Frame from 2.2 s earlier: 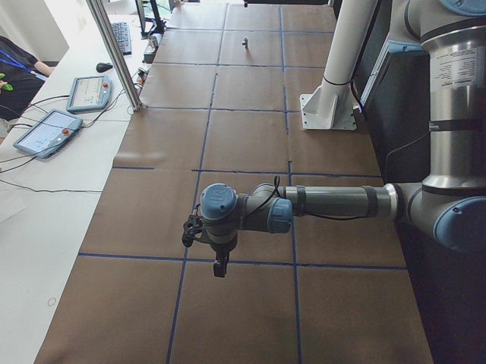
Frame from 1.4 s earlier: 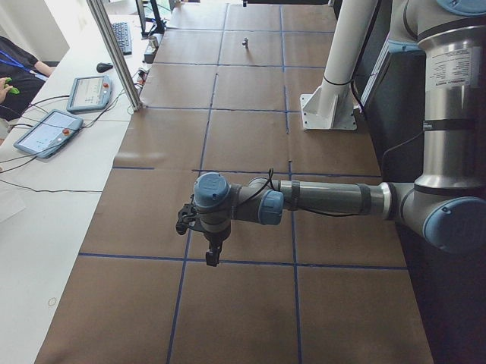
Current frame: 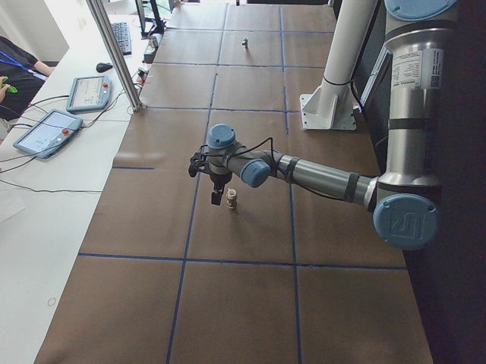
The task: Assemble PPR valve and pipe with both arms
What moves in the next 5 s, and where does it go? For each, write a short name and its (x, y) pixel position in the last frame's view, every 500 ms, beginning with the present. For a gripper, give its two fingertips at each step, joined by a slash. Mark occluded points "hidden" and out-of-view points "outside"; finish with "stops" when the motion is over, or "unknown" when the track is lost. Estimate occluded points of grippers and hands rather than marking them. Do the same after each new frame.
white and brass PPR valve: (232, 199) (232, 199) (232, 199) (231, 184) (230, 168) (230, 151) (233, 131) (236, 110) (239, 102) stops
robot's left gripper: (219, 203)/(225, 184) (230, 201)/(234, 182) (231, 203)/(236, 185) (232, 201)/(235, 188) (232, 187)/(233, 180) (231, 144)/(231, 137) (244, 113)/(242, 108) (241, 100)/(238, 96) stops

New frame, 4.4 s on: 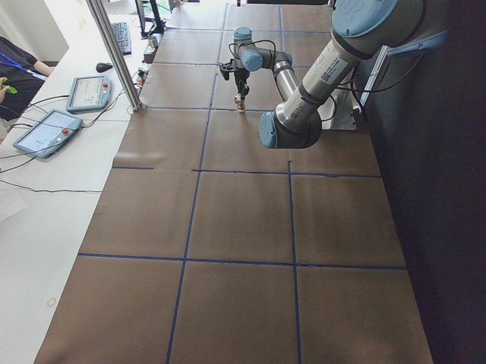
robot's left gripper: (243, 100)/(241, 96) (244, 100)/(242, 96) (244, 99)/(240, 89) (239, 109)/(240, 97) (227, 136)/(233, 123) (207, 199)/(217, 179) (224, 259)/(232, 233) (228, 265)/(235, 238) stops
robot's right gripper: (238, 5)/outside (238, 5)/outside (238, 5)/outside (238, 5)/outside (238, 7)/(236, 1) (238, 8)/(235, 2) (237, 13)/(236, 7) (240, 30)/(239, 23) (243, 39)/(241, 32) (246, 42)/(244, 35) (245, 42)/(245, 39)

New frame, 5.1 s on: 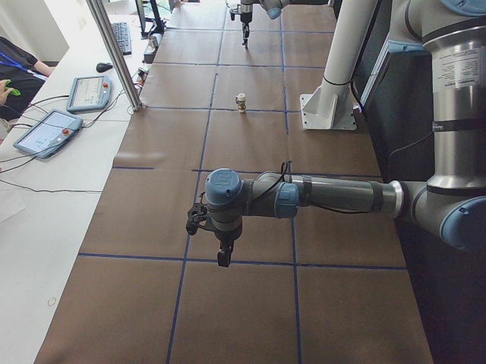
small metal pipe fitting: (245, 43) (239, 43) (236, 47) (238, 63) (241, 79) (240, 83) (240, 87) (239, 90) stops
robot's right gripper: (245, 41)/(244, 39) (242, 41)/(241, 38) (233, 46)/(233, 43) (233, 62)/(233, 60) (239, 78)/(240, 75) (240, 87)/(240, 84) (239, 88)/(239, 85) (239, 89)/(239, 85) stops

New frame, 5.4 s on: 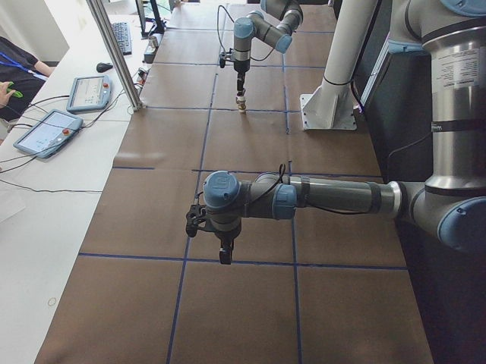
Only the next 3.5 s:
robot's right gripper: (240, 94)/(241, 85) (233, 88)/(234, 78) (213, 62)/(213, 53) (208, 33)/(205, 25) (227, 14)/(223, 7) (242, 7)/(239, 0) stops

